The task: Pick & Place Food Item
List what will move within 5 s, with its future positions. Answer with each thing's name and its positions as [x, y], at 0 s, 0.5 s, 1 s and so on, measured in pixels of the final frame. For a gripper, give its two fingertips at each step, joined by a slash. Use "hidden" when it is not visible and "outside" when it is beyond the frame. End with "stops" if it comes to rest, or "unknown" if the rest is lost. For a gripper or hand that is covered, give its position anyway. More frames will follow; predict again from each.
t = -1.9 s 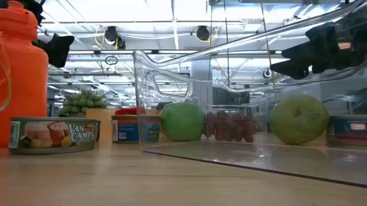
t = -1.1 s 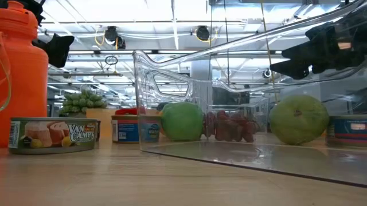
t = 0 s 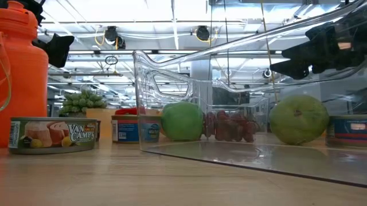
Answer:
robot's right gripper: [282, 69]/[272, 79] [282, 69]/[272, 79] [282, 69]/[272, 79] [282, 69]/[272, 79] [285, 13]/[271, 44] [281, 13]/[272, 42] [268, 60]/[272, 85] [270, 61]/[272, 79] [295, 105]/[300, 105] [295, 124]/[301, 121] [296, 125]/[302, 123]

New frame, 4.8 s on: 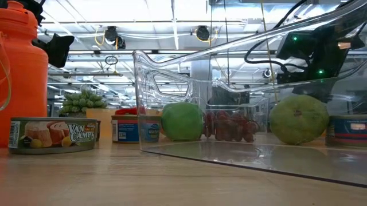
yellow mango: [279, 124] [279, 124] [279, 124] [272, 104] [256, 67] [246, 51] [234, 53] [221, 50] [208, 47] [198, 39] [195, 36]
robot's left gripper: [74, 38]/[25, 5] [74, 38]/[25, 4] [74, 38]/[25, 4] [74, 38]/[25, 4] [79, 33]/[36, 3] [94, 45]/[84, 22] [92, 51]/[96, 33] [93, 49]/[98, 30] [114, 47]/[121, 32] [157, 34]/[163, 16] [193, 36]/[202, 19]
robot's right gripper: [296, 125]/[302, 123] [294, 125]/[301, 122] [302, 133]/[308, 131] [273, 107]/[277, 113] [249, 68]/[247, 77] [238, 53]/[236, 63] [225, 54]/[226, 64] [220, 53]/[221, 64] [201, 51]/[202, 62] [188, 38]/[188, 50] [188, 39]/[188, 50]

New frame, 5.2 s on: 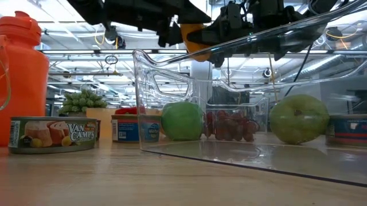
yellow mango: [195, 36] [170, 37] [147, 46] [136, 85] [132, 114] hidden hidden hidden hidden hidden hidden
yellow-green pear: [299, 120] [299, 120] [299, 120] [299, 120] [299, 120] [298, 120] [291, 119] [267, 110] [255, 86] [233, 69] [211, 52]
robot's left gripper: [200, 37]/[210, 21] [200, 33]/[204, 25] [146, 51]/[154, 48] [127, 98]/[139, 94] [131, 89]/[148, 81] [133, 73]/[148, 61] [136, 70]/[150, 57] [137, 69]/[151, 56] [141, 68]/[154, 52] [174, 55]/[181, 29] [185, 49]/[189, 20]
robot's right gripper: [188, 39]/[188, 50] [188, 44]/[188, 57] [206, 47]/[207, 58] [206, 48]/[208, 58] [237, 69]/[235, 79] [295, 80]/[284, 94] [303, 119]/[289, 121] [278, 115]/[269, 116] [261, 86]/[256, 88] [223, 61]/[224, 55] [204, 56]/[208, 45]

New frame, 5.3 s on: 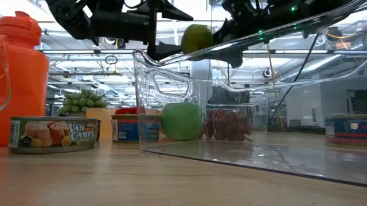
yellow-green pear: [198, 42] [195, 38] [172, 42] [133, 73] [122, 105] [124, 115] stops
robot's left gripper: [189, 46]/[194, 17] [204, 40]/[208, 16] [184, 29]/[188, 12] [133, 78]/[145, 77] [116, 92]/[132, 91] [119, 93]/[135, 91] [120, 93]/[136, 89] stops
robot's right gripper: [199, 54]/[204, 45] [198, 52]/[202, 43] [201, 43]/[206, 41] [207, 40]/[210, 41] [206, 44]/[210, 47] [219, 67]/[221, 72] [229, 95]/[230, 101] [223, 112]/[224, 119] [232, 117]/[234, 121] [233, 102]/[237, 109] [232, 121]/[236, 127]

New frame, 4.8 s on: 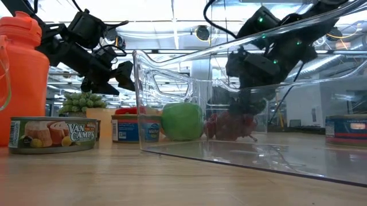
bunch of red grapes: [230, 125] [231, 125] [225, 116] [213, 87] [196, 61] [192, 59] [187, 58] [185, 53] [175, 33] [146, 69] [132, 84]
robot's left gripper: [121, 93]/[137, 89] [121, 93]/[137, 89] [126, 94]/[141, 88] [148, 72]/[158, 57] [170, 42]/[175, 23] [183, 65]/[189, 53] [189, 65]/[196, 54] [191, 60]/[194, 55] [178, 41]/[179, 38] [150, 78]/[152, 77] [128, 99]/[131, 98]
robot's right gripper: [230, 115]/[232, 123] [238, 129]/[243, 130] [237, 126]/[237, 126] [220, 80]/[221, 81] [213, 64]/[213, 65] [209, 61]/[209, 62] [200, 62]/[200, 63] [200, 62]/[201, 63] [217, 54]/[216, 61] [223, 54]/[221, 62] [222, 53]/[221, 61]

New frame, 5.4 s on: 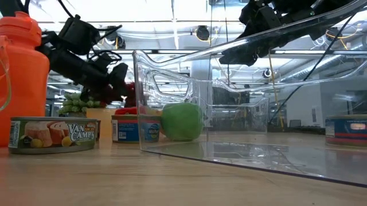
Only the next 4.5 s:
orange fruit: [175, 122] [175, 122] [175, 122] [175, 122] [176, 116] [179, 83] [175, 50] [175, 43] [174, 39] [174, 35]
robot's left gripper: [124, 99]/[135, 94] [124, 87]/[138, 78] [128, 70]/[138, 57] [129, 69]/[139, 57] [129, 70]/[139, 57] [132, 73]/[140, 53] [154, 58]/[157, 28] [182, 55]/[187, 24] [182, 48]/[185, 16] [182, 47]/[184, 15]
robot's right gripper: [222, 53]/[220, 61] [210, 54]/[210, 63] [176, 85]/[182, 88] [173, 118]/[180, 116] [174, 120]/[180, 118] [186, 74]/[188, 78] [178, 50]/[181, 50] [178, 48]/[180, 48] [178, 48]/[183, 45] [178, 46]/[185, 42]

